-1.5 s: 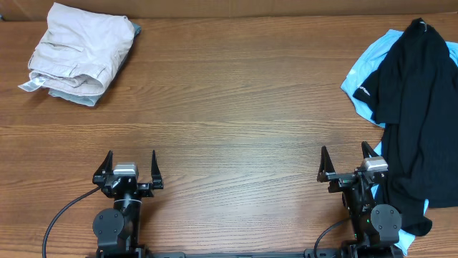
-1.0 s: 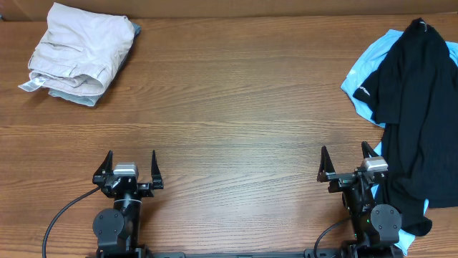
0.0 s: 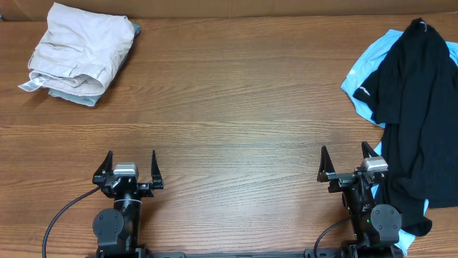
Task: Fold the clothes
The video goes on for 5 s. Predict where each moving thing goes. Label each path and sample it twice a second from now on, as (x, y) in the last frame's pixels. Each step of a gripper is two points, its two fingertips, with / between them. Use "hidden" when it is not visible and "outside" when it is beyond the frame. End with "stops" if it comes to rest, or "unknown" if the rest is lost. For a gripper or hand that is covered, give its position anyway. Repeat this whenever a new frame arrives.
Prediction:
robot's left gripper: (112, 152)/(152, 151) (112, 152)/(152, 151) (115, 150)/(157, 153) (97, 126)/(143, 125) (107, 107)/(148, 103) (121, 110)/(158, 104) (130, 118)/(163, 111) (131, 113)/(164, 106) (131, 111)/(164, 104) (130, 108)/(163, 101) (122, 93)/(156, 85)
robot's right gripper: (324, 147)/(363, 143) (322, 148)/(360, 142) (336, 146)/(380, 139) (360, 125)/(412, 121) (330, 89)/(371, 90) (363, 99)/(393, 119) (370, 99)/(391, 117) (370, 102)/(387, 116) (375, 117)/(382, 123) (377, 109)/(380, 111) (338, 87)/(353, 93)

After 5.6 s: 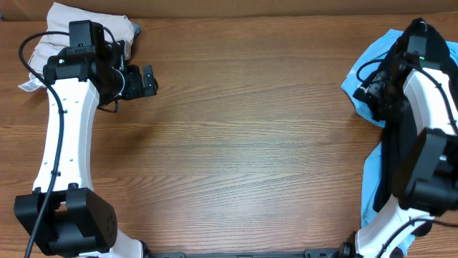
plain black t-shirt: (422, 119) (422, 119) (422, 119) (420, 120) (419, 120) (419, 121) (421, 123) (423, 125) (415, 118) (410, 116) (403, 122)
robot's right gripper: (374, 97)/(394, 109) (385, 119)/(387, 119) (382, 116)/(382, 116) (381, 85)/(382, 85) (381, 85)/(382, 86) (385, 84)/(385, 84) (428, 69)/(429, 69) (449, 60)/(450, 60) (447, 39)/(448, 40) (448, 41)/(449, 42) (447, 45)/(448, 45)

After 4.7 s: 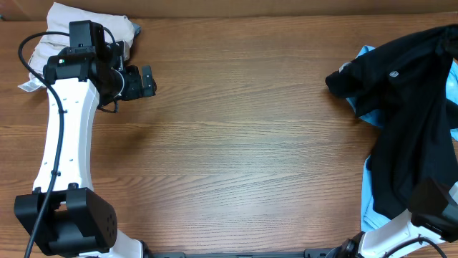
plain black t-shirt: (410, 117) (398, 125) (386, 134) (386, 134) (386, 134) (386, 134) (386, 132) (381, 118) (342, 123) (295, 134) (248, 144)
black shirt with white lettering: (415, 135) (410, 139) (405, 144) (405, 144) (405, 144) (405, 144) (398, 143) (389, 144) stops
robot's left gripper: (120, 94)/(155, 86) (120, 94)/(155, 86) (120, 94)/(155, 86) (120, 94)/(155, 86) (120, 94)/(155, 86) (120, 94)/(155, 86) (121, 95)/(155, 87) (113, 90)/(147, 81) (69, 89)/(103, 73) (73, 89)/(106, 73) (111, 80)/(145, 71)
robot's right gripper: (447, 44)/(447, 45) (445, 42)/(451, 46) (443, 40)/(454, 47) (349, 75)/(371, 83) (317, 131)/(338, 135) (330, 145)/(332, 145) (355, 96)/(356, 96) (381, 44)/(382, 44) (182, 106)/(188, 103) (249, 74)/(289, 71) (340, 91)/(368, 105)

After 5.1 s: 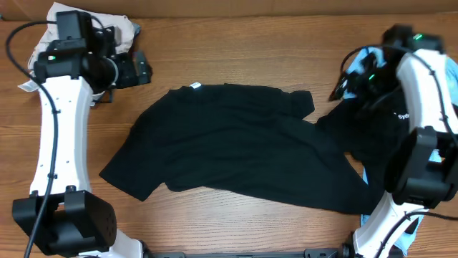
black shirt with white lettering: (386, 143) (398, 139) (409, 139) (414, 142) stops
light blue shirt: (404, 134) (409, 134) (416, 136) (421, 138) stops
robot's left gripper: (117, 79)/(152, 71) (124, 85)/(158, 77) (129, 94)/(161, 87) (131, 107)/(164, 104) (128, 137)/(160, 133) (105, 152)/(145, 140) (93, 172)/(122, 150) (96, 179)/(118, 164) (107, 170)/(110, 168) (113, 160)/(113, 160) (115, 82)/(115, 82)
robot's right gripper: (328, 103)/(353, 116) (350, 113)/(370, 129) (400, 105)/(418, 128) (401, 59)/(426, 85) (342, 66)/(374, 84) (312, 110)/(354, 117) (284, 150)/(323, 154) (279, 165)/(314, 170) (279, 170)/(312, 176) (280, 173)/(314, 179) (285, 197)/(316, 207)

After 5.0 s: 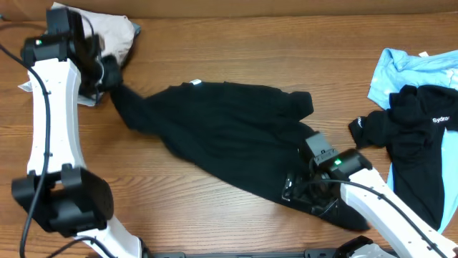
plain black t-shirt: (244, 140) (237, 135) (234, 133) (233, 134) (233, 134) (232, 133) (228, 123) (229, 120) (227, 136) (220, 131) (217, 129)
robot's left gripper: (115, 82)/(115, 82) (107, 51)/(108, 51) (108, 53)/(108, 53) (105, 56)/(106, 56) (103, 56)/(104, 56) (103, 57)/(103, 56) (95, 50)/(96, 50) (45, 36)/(45, 36) (36, 91)/(36, 91) (101, 72)/(102, 71) (114, 77)/(114, 77)
robot's right gripper: (285, 197)/(316, 207) (293, 215)/(316, 226) (303, 220)/(303, 221) (304, 224)/(322, 235) (302, 230)/(324, 244) (313, 232)/(313, 232) (325, 165)/(325, 165) (437, 113)/(437, 113) (435, 116)/(436, 116) (363, 81)/(375, 86) (328, 100)/(348, 108)

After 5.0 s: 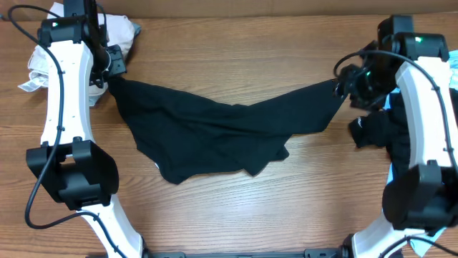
plain black t-shirt: (217, 129) (217, 129) (217, 129) (217, 129) (217, 129) (217, 129) (217, 129) (217, 129) (217, 129) (218, 124) (222, 97)
robot's left gripper: (114, 77)/(114, 77) (114, 76)/(114, 76) (113, 74)/(113, 74) (113, 74)/(114, 74) (113, 74)/(114, 74) (113, 73)/(113, 73) (113, 73)/(113, 73) (113, 72)/(113, 72) (113, 71)/(113, 71) (110, 72)/(111, 72) (87, 37)/(87, 37)
robot's right gripper: (328, 100)/(348, 108) (275, 151)/(296, 152) (251, 175)/(269, 168) (250, 170)/(265, 162) (247, 178)/(263, 170) (258, 167)/(264, 165) (259, 157)/(262, 156) (249, 170)/(264, 165) (250, 167)/(256, 164) (265, 159)/(265, 159) (347, 59)/(347, 59)

